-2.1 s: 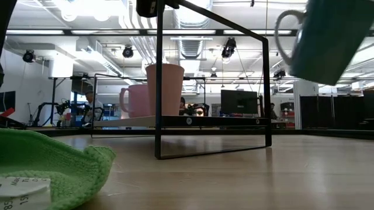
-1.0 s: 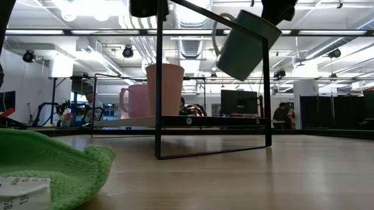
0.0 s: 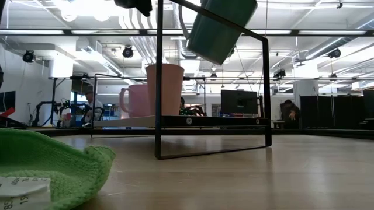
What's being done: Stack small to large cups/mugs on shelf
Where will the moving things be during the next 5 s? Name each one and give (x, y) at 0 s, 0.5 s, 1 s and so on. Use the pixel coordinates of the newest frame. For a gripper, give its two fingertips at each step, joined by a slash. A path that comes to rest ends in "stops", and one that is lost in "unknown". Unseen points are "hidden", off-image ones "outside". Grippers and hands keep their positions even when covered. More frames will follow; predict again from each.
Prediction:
teal mug with white handle: (220, 25) (213, 19) (209, 22) (207, 30) (206, 37) (209, 39) (214, 51) (212, 62) (213, 69) (212, 70) (213, 72)
robot's left gripper: (151, 10)/(153, 6) (137, 8)/(138, 4) stops
robot's right gripper: (228, 18)/(228, 18) (225, 7)/(225, 7) (216, 22)/(216, 22) (212, 34)/(212, 34) (212, 33)/(212, 33) (209, 33)/(209, 34) (203, 43)/(203, 43) (202, 52)/(202, 53) (201, 57)/(200, 57) (202, 60)/(201, 60) (201, 63)/(201, 63)

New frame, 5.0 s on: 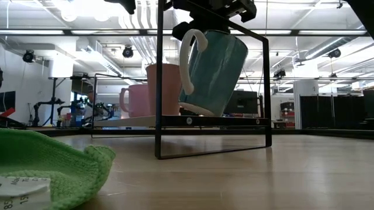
teal mug with white handle: (213, 72) (206, 72) (206, 77) (209, 76) (206, 74) (201, 75) stops
robot's left gripper: (135, 9)/(136, 5) (135, 9)/(137, 5) (135, 9)/(137, 5) (135, 9)/(137, 5) (135, 9)/(137, 6) (135, 9)/(137, 5) (135, 9)/(137, 6) (135, 9)/(136, 5) (122, 29)/(122, 29) (141, 34)/(141, 34) (143, 34)/(143, 34)
robot's right gripper: (201, 63)/(201, 63) (197, 63)/(195, 63) (197, 68)/(194, 68) (192, 66)/(189, 67) (185, 60)/(184, 60) (184, 61)/(181, 61) (178, 57)/(175, 58) (183, 40)/(180, 42) (206, 14)/(206, 14) (218, 13)/(218, 13) outside

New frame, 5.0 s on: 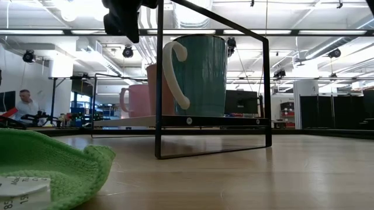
robot's left gripper: (143, 34)/(143, 34) outside outside outside outside outside outside outside outside outside outside
robot's right gripper: outside outside outside outside outside outside outside outside outside outside (268, 12)/(268, 12)

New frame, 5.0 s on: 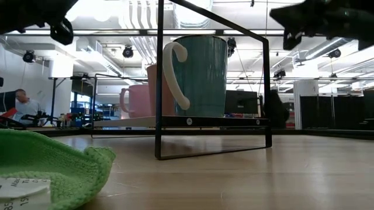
robot's left gripper: outside (81, 3)/(81, 3) (84, 15)/(84, 15) (85, 16)/(85, 16) (84, 16)/(84, 16) (85, 17)/(85, 17) (89, 29)/(89, 29) (89, 42)/(89, 42) (89, 44)/(89, 44) stops
robot's right gripper: (268, 12)/(268, 12) (278, 26)/(278, 26) (278, 37)/(278, 37) (280, 39)/(280, 39) (290, 37)/(290, 37) (296, 43)/(296, 43) (295, 51)/(295, 51) stops

